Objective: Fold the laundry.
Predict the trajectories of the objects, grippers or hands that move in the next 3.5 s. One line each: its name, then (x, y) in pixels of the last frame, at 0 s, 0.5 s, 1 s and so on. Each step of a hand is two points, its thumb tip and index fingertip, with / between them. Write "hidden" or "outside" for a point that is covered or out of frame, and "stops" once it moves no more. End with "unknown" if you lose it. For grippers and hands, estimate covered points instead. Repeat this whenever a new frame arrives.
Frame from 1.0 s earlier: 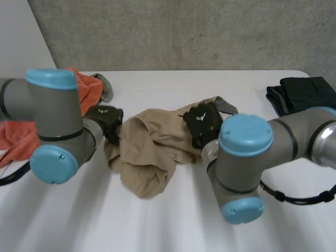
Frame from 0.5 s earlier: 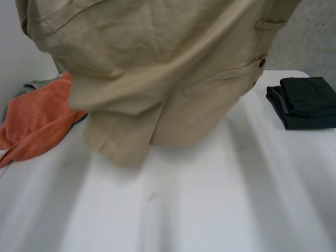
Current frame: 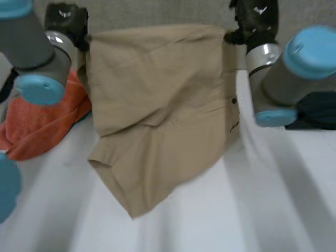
khaki shorts: (159, 108) (156, 137) (156, 137) (153, 132) (164, 138) (172, 123) (178, 104) (181, 92)
left black-gloved robot hand: (86, 49)/(88, 39) (83, 84)/(87, 35) (135, 226)/(150, 193) (127, 196)/(135, 177) (127, 181)/(137, 168) (125, 149)/(134, 137) (122, 113)/(128, 101) (120, 91)/(125, 79)
right black-gloved robot hand: (226, 38)/(234, 31) (239, 75)/(233, 23) (241, 162)/(219, 141) (222, 145)/(204, 126) (235, 150)/(223, 140) (240, 131)/(231, 121) (241, 104)/(234, 92) (242, 88)/(236, 75)

